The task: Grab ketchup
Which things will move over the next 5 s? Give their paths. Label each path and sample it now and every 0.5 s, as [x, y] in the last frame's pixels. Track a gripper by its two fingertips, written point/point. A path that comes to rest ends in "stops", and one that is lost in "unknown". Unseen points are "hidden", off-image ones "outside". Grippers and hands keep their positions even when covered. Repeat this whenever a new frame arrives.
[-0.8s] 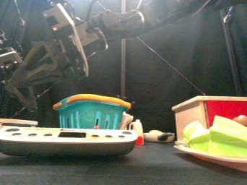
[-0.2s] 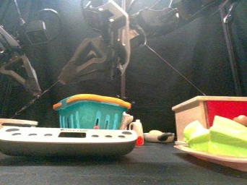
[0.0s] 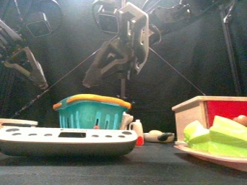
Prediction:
left gripper: [44, 89]/[47, 87] [53, 81]/[56, 79] [57, 71]/[60, 69] [60, 61]/[63, 58] [54, 70]/[57, 67] [49, 77]/[53, 74] [48, 78]/[51, 76] [48, 79]/[51, 77] stops
right gripper: [84, 85]/[88, 87] [112, 97]/[116, 98] [127, 112]/[130, 112] [128, 119]/[132, 120] [130, 132]/[135, 132] [128, 139]/[132, 139] [120, 141]/[124, 141] [113, 142]/[118, 143] [113, 144]/[120, 145] [112, 145]/[119, 146] [112, 146]/[118, 147]

